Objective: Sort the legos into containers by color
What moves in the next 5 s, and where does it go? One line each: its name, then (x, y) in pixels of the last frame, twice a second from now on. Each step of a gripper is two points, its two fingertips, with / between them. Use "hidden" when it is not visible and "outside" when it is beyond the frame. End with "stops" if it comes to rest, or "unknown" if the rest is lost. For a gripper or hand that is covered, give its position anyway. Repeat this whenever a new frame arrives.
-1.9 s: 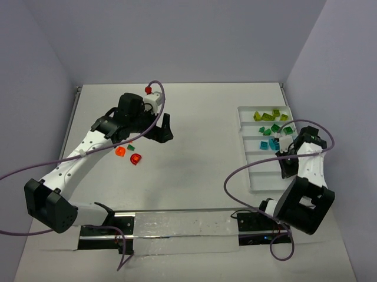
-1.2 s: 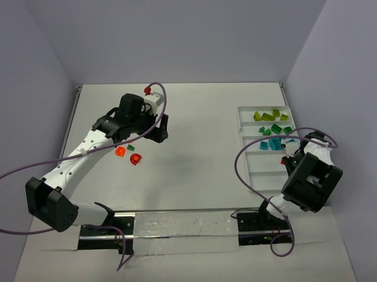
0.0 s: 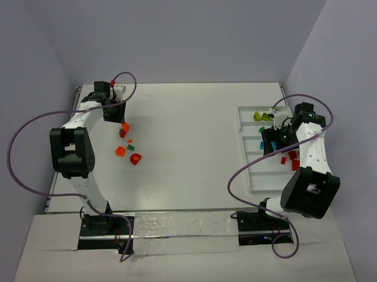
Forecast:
orange rounded lego: (125, 127) (125, 127) (128, 125) (137, 119) (161, 104) (170, 98) (173, 99) (174, 102) (171, 105) (167, 108) (168, 113)
small red lego brick: (123, 133) (123, 133) (125, 132) (135, 126) (159, 114) (170, 108) (172, 109) hidden hidden (179, 113) hidden
small green lego brick: (121, 132) (121, 132) (124, 130) (125, 129) hidden hidden hidden hidden hidden (166, 116) (166, 121)
robot's left gripper: (117, 121)/(124, 122) (121, 125)/(126, 125) (124, 125)/(125, 125) (130, 112)/(130, 112) (153, 96)/(153, 96) (165, 96)/(165, 96) (168, 98)/(168, 98) (169, 100)/(169, 100) (170, 103)/(171, 103) (161, 108)/(161, 108) (159, 115)/(159, 115)
robot's right gripper: (265, 156)/(280, 152) (261, 153)/(276, 149) (252, 152)/(266, 147) (233, 131)/(246, 128) (189, 107)/(201, 105) (174, 109)/(184, 109) (171, 112)/(178, 111) (173, 112)/(175, 112) (175, 115)/(177, 114) (178, 116)/(180, 115) (217, 111)/(219, 111)

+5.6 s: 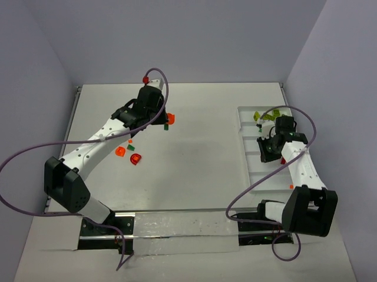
orange rounded lego: (170, 119) (170, 118) (169, 115) (174, 109) (178, 109) (178, 108) (179, 107) (178, 104) (175, 105) (170, 112) (172, 117)
small green lego brick: (166, 126) (166, 127) (167, 124) (175, 118) hidden hidden hidden hidden (240, 109) hidden (251, 132)
robot's left gripper: (166, 117)/(167, 117) (166, 117)/(167, 117) (164, 115)/(164, 115) (172, 108)/(172, 108) (178, 109)/(178, 109) (178, 107)/(178, 107) (177, 105)/(177, 105) (177, 101)/(177, 101) (171, 103)/(171, 103) (167, 111)/(167, 111) (167, 111)/(168, 111)
robot's right gripper: (262, 160)/(265, 160) (265, 167)/(269, 166) (259, 149)/(269, 146) (205, 119)/(209, 119) (180, 118)/(182, 118) (178, 119)/(180, 119) (179, 117)/(180, 118) (200, 112)/(202, 112) (250, 120)/(252, 120) (254, 134)/(256, 133) (251, 133)/(260, 132)

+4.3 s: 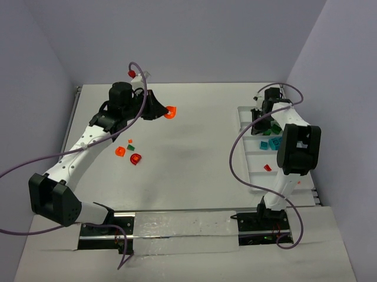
orange rounded lego: (170, 112) (170, 113) (176, 126) (186, 138) (188, 141) (190, 140) (244, 151) (286, 172) hidden hidden hidden
robot's left gripper: (167, 110)/(168, 110) (168, 111)/(168, 111) (173, 122)/(173, 122) (185, 135)/(185, 135) (187, 137)/(187, 137) (183, 134)/(189, 141) (156, 121)/(168, 130) (153, 129)/(165, 138) (149, 131)/(163, 139) (124, 133)/(137, 136) (106, 144)/(113, 146)
robot's right gripper: (253, 133)/(254, 133) (252, 132)/(259, 132) (236, 117)/(245, 116) (192, 130)/(196, 127) (186, 136)/(189, 134) (189, 136)/(189, 136) (247, 138)/(247, 138) (294, 172)/(294, 172) (302, 181)/(302, 181) (294, 178)/(307, 178) (280, 155)/(296, 152)

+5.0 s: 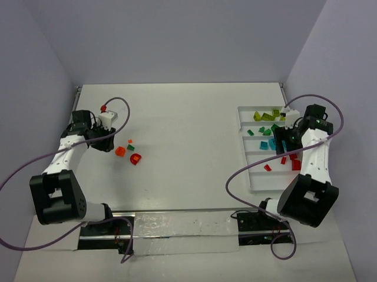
orange rounded lego: (120, 152) (120, 152) (120, 152) (120, 152) (121, 152) (123, 153) (124, 153) (124, 153) (124, 152) (125, 151) (123, 139)
robot's left gripper: (107, 145)/(114, 147) (113, 140)/(116, 145) (115, 146)/(117, 152) (117, 149)/(118, 155) (118, 150)/(119, 155) (120, 155)/(120, 156) (119, 146)/(120, 160) (124, 143)/(124, 158) (126, 146)/(125, 160) (125, 149)/(125, 157) (122, 131)/(122, 140)
robot's right gripper: (277, 153)/(293, 150) (269, 153)/(285, 151) (268, 154)/(284, 151) (267, 154)/(283, 152) (267, 154)/(282, 152) (265, 154)/(281, 152) (264, 152)/(280, 151) (263, 153)/(279, 151) (263, 153)/(279, 151) (261, 151)/(277, 149) (241, 137)/(256, 135)

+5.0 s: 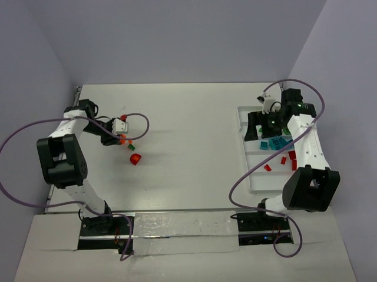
orange rounded lego: (121, 139) (149, 132) (163, 130) (166, 130) (178, 130) (216, 129) (266, 161) (287, 177) (286, 180) stops
robot's left gripper: (122, 135)/(122, 144) (150, 126)/(150, 137) (164, 125)/(164, 136) (167, 124)/(167, 134) (167, 121)/(168, 132) (146, 111)/(155, 127) (141, 121)/(153, 133) (134, 120)/(150, 128) (128, 124)/(145, 131) (116, 129)/(131, 132) (119, 137)/(128, 139)
robot's right gripper: (245, 139)/(261, 137) (196, 123)/(205, 121) (168, 127)/(174, 129) (164, 124)/(167, 126) (163, 130)/(164, 130) (220, 118)/(222, 118) (278, 163)/(281, 163) (282, 175)/(285, 176) (283, 180)/(290, 181) (289, 166)/(302, 167) (272, 153)/(289, 151)

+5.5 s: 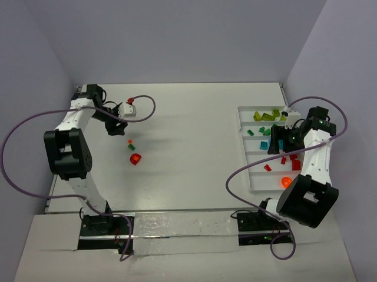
small green lego brick: (131, 147) (131, 147) (131, 147) (138, 136) (146, 123) (153, 110) (162, 117) (167, 114) (168, 115) stops
tiny orange lego piece: hidden hidden hidden hidden hidden (153, 115) (163, 121) (168, 118) stops
robot's left gripper: (124, 124)/(125, 135) (130, 141)/(128, 150) (135, 144)/(133, 152) (132, 148)/(131, 152) (137, 135)/(137, 137) (152, 111)/(154, 111) (164, 120)/(165, 118) (168, 115)/(168, 113) (169, 115)/(169, 113) (170, 118)/(170, 115) (172, 118)/(172, 116)
robot's right gripper: (268, 152)/(284, 152) (267, 155)/(283, 154) (266, 155)/(282, 155) (266, 155)/(282, 155) (258, 151)/(273, 151) (227, 126)/(239, 122) (185, 116)/(191, 111) (166, 124)/(169, 121) (166, 125)/(169, 122) stops

